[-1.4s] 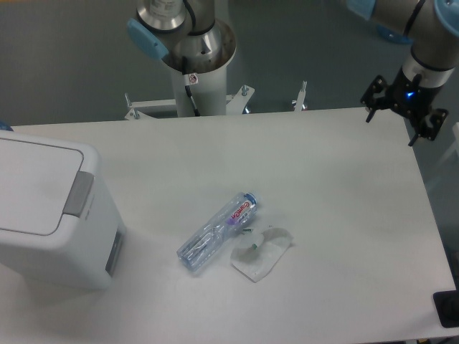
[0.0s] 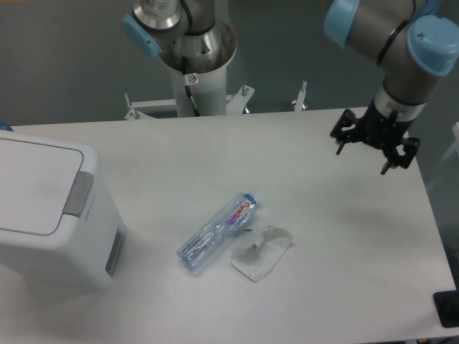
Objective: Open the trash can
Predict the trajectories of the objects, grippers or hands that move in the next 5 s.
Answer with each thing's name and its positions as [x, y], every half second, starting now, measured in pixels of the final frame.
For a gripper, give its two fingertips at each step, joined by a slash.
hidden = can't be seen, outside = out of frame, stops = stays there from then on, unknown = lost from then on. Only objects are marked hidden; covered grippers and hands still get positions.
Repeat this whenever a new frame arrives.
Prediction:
gripper: [382, 172]/[340, 154] [344, 191]/[299, 178] [287, 208]/[239, 196] [230, 208]/[179, 196] [168, 202]/[114, 187] [140, 204]/[86, 188] [144, 208]/[91, 193] [139, 210]/[85, 194] [136, 213]/[83, 197] stops

